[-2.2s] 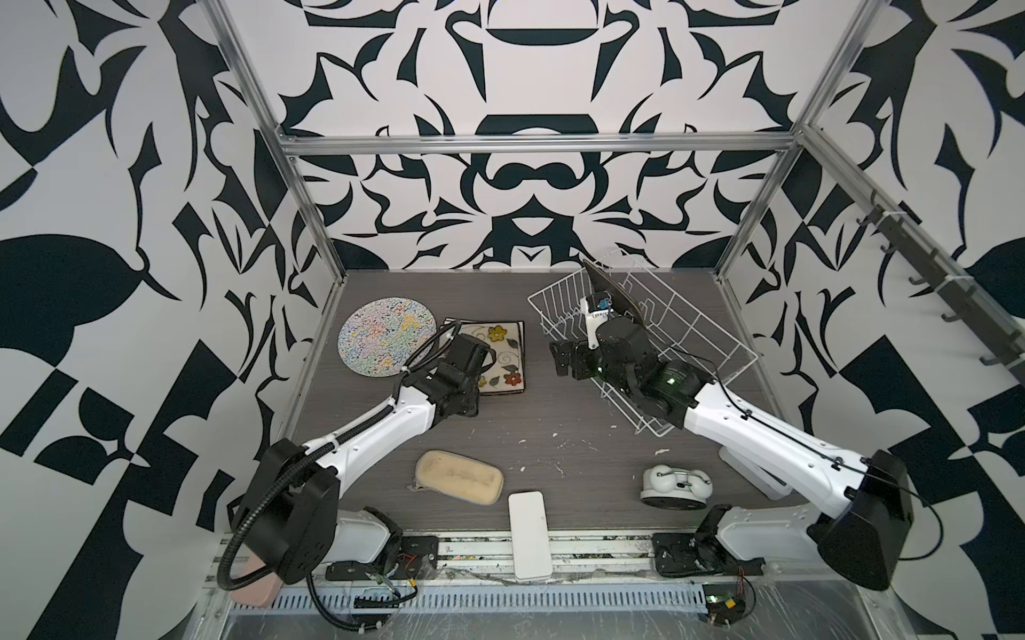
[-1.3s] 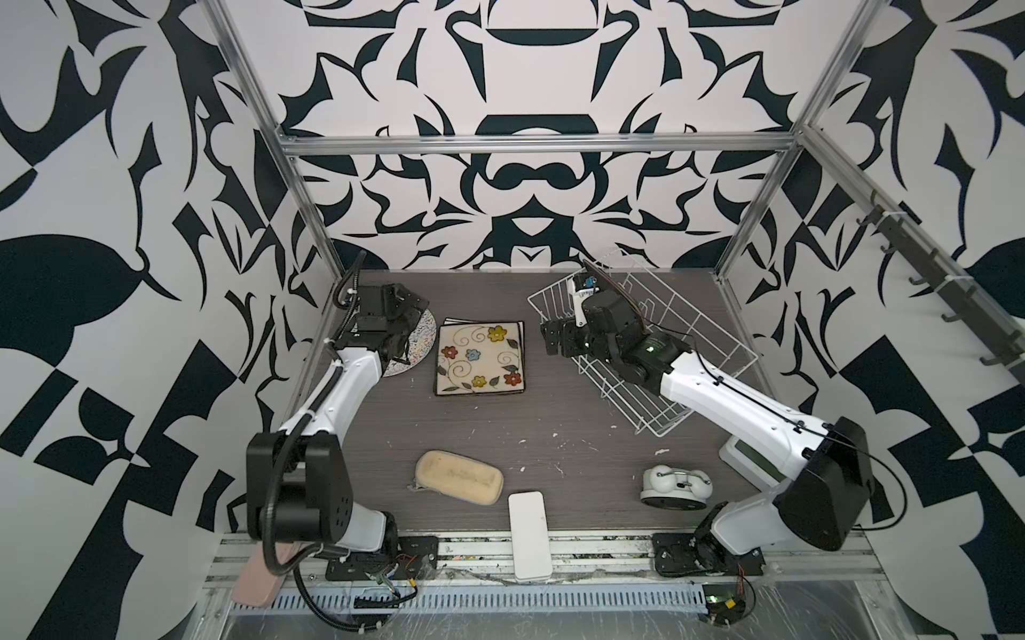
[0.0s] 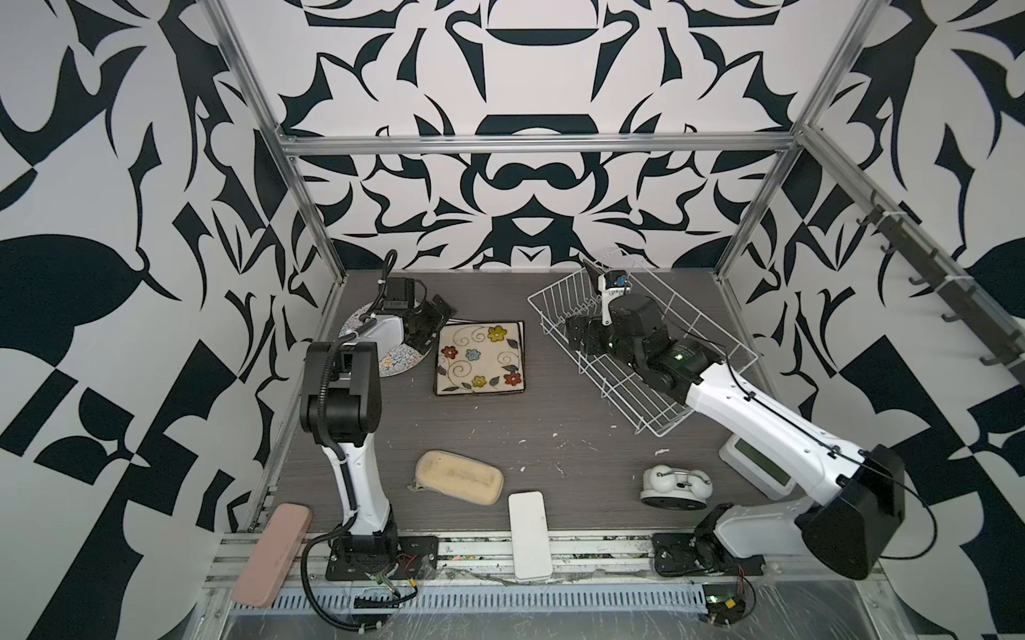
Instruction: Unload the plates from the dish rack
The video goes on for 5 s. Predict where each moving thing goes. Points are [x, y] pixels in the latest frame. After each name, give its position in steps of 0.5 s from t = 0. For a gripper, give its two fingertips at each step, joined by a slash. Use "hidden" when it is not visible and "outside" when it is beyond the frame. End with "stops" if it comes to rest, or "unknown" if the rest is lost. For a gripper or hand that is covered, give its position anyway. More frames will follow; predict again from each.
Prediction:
robot's left gripper: [435, 338]/[456, 310] [438, 335]/[457, 307] [442, 332]/[459, 304] [441, 331]/[458, 302] [430, 318]/[456, 293] [487, 335]/[526, 330] [527, 341]/[566, 347] [530, 340]/[569, 346] stops
robot's right gripper: [568, 321]/[610, 318] [575, 318]/[617, 317] [576, 319]/[618, 317] [577, 319]/[620, 317] [590, 321]/[634, 314] [626, 325]/[660, 314] [631, 328]/[658, 315] [627, 314]/[641, 305] [637, 309]/[642, 306] stops

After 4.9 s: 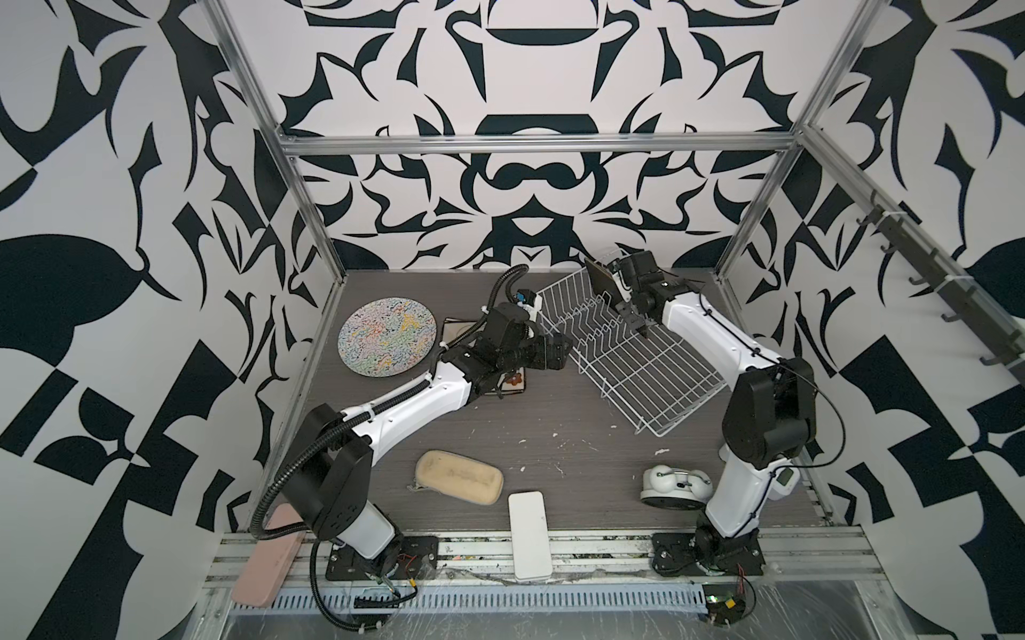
black square plate: [613, 298] [621, 300] [628, 303] [635, 305] [639, 302] [638, 301] [626, 297] [619, 292] [613, 287] [580, 299] [570, 295]
robot's left gripper: [535, 340]/[573, 345] [536, 340]/[573, 343] [537, 340]/[574, 340] [536, 340]/[572, 337] [524, 331]/[557, 322] [519, 329]/[551, 317] [516, 327]/[543, 310] [521, 322]/[545, 304] [527, 320]/[549, 301] [538, 313]/[558, 296] [543, 308]/[555, 295]
robot's right gripper: [638, 308]/[643, 305] [644, 308]/[649, 304] [648, 303]/[652, 300] [653, 305]/[657, 303] [666, 305]/[670, 303] [666, 310]/[670, 308] [669, 303]/[672, 304] [666, 305]/[666, 308] [649, 305]/[649, 308] [607, 319]/[607, 322] [599, 314]/[599, 316]

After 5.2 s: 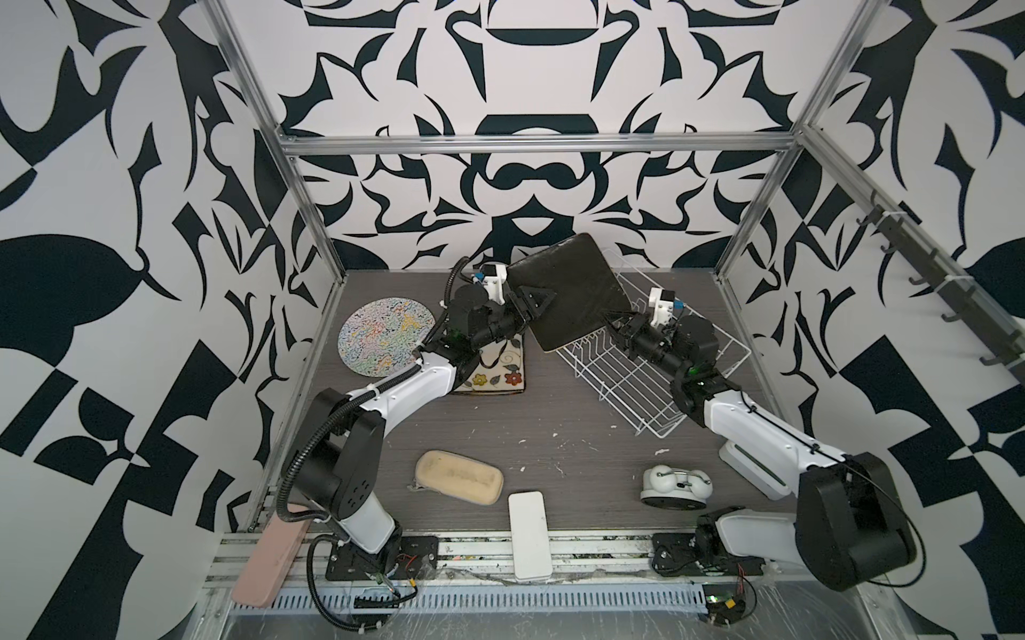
black square plate: [569, 291] [569, 295] [569, 295] [558, 301] [526, 308] [491, 304] [471, 296] [469, 308] [461, 330] [452, 347] [458, 347]
robot's left gripper: [544, 305]/[555, 294] [541, 311]/[549, 302] [541, 308]/[543, 305] [533, 315]/[534, 313] [504, 320]/[506, 317] [473, 325]/[475, 321] [461, 320]/[463, 316] [467, 335]/[468, 331] [462, 356]/[463, 351] [453, 372]/[454, 367] [462, 368]/[462, 363]

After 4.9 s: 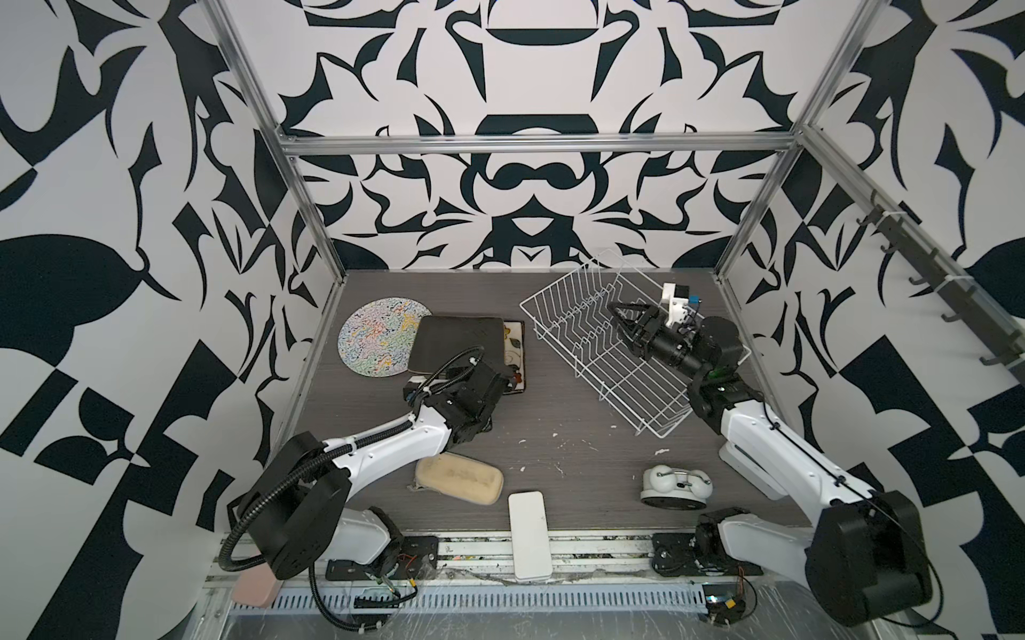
black square plate: [456, 347] [464, 348] [472, 350] [477, 350] stops
robot's left gripper: [459, 368]/[459, 363] [468, 368]/[468, 363] [472, 368]/[473, 363] [475, 368]/[475, 364] [475, 365]/[475, 360] [477, 363]/[477, 355] [478, 364]/[477, 351] [477, 373]/[476, 354] [479, 378]/[479, 357] stops

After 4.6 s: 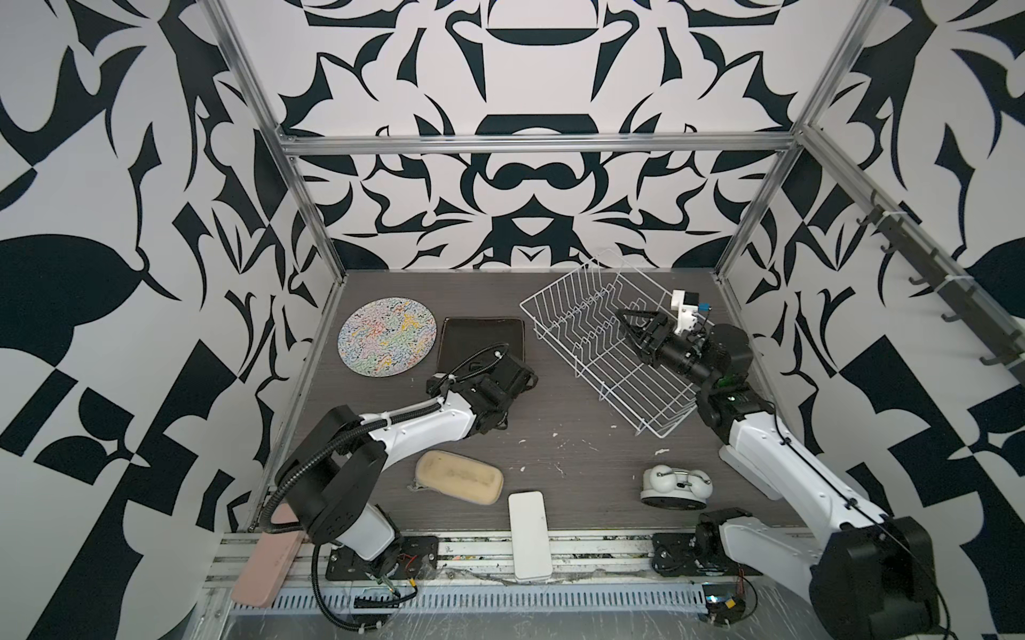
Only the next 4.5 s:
robot's left gripper: [480, 384]/[482, 363] [475, 382]/[478, 359] [475, 355]/[477, 323] [462, 309]/[491, 286] [442, 300]/[487, 304] [383, 333]/[430, 328] [372, 361]/[417, 350] [383, 372]/[426, 370] [394, 368]/[435, 369] [394, 367]/[435, 369]
robot's right gripper: [618, 312]/[621, 326] [619, 313]/[622, 328] [616, 317]/[621, 331] [621, 326]/[646, 341] [662, 348]/[702, 358] [665, 355]/[707, 362] [664, 352]/[706, 357] [662, 352]/[704, 355] [661, 352]/[703, 355] [652, 350]/[692, 351]

